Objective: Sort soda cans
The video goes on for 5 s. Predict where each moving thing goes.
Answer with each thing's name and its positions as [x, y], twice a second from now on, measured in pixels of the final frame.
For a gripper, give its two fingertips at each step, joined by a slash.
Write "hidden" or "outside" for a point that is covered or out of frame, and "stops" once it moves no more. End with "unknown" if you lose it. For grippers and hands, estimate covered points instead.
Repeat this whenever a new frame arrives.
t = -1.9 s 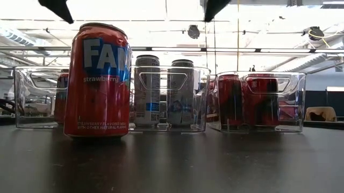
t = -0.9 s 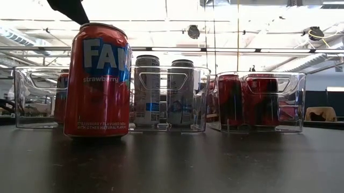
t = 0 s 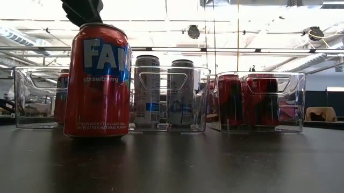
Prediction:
red Fanta strawberry can: [98, 81] [101, 81] [102, 81] [101, 81] [101, 83] [101, 83] [102, 83] [103, 83] [98, 41] [100, 16] [100, 47]
robot's left gripper: [109, 36]/[94, 9] [122, 44]/[115, 17] [124, 39]/[119, 7] [123, 39]/[117, 3] [113, 54]/[108, 24] [108, 70]/[99, 47] [117, 69]/[114, 43] [117, 68]/[115, 45] [117, 29]/outside [116, 3]/outside [104, 44]/[107, 31]
robot's right gripper: outside outside outside outside outside outside outside outside outside outside outside/[343, 63]

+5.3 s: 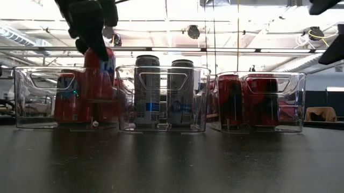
red Fanta strawberry can: [100, 75] [102, 92] [103, 95] [101, 98] stops
robot's left gripper: [104, 63]/[106, 54] [107, 81]/[110, 75] [106, 82]/[110, 77] [106, 85]/[111, 79] [115, 68]/[121, 58] [98, 45]/[101, 34] [105, 27]/[92, 2] [93, 50]/[80, 30] [88, 56]/[74, 38] [88, 55]/[71, 39] [89, 54]/[74, 41]
robot's right gripper: [314, 16]/[325, 62] [281, 12]/[299, 59] [279, 13]/[297, 59] [279, 12]/[297, 58] [280, 10]/[297, 58] [284, 10]/[293, 57] [287, 11]/[291, 56] [284, 5]/[290, 53] [282, 5]/[292, 54] stops

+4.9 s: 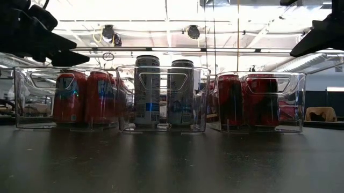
robot's left gripper: [89, 56]/[75, 41] [90, 45]/[70, 32] stops
robot's right gripper: [281, 6]/[292, 54] [281, 6]/[292, 54] [283, 6]/[291, 54] [293, 30]/[286, 61] [252, 29]/[261, 29] [233, 39]/[250, 40] [189, 39]/[206, 46] [174, 6]/[171, 27] [225, 15]/[219, 34] [260, 29]/[247, 51] [269, 37]/[256, 57]

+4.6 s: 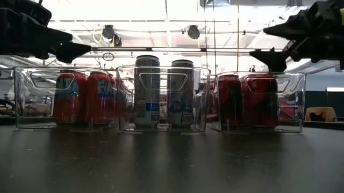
robot's right gripper: [262, 31]/[249, 52] [271, 34]/[258, 55] [273, 43]/[261, 62] [278, 43]/[263, 63] [283, 30]/[266, 52] [287, 34]/[268, 50] stops

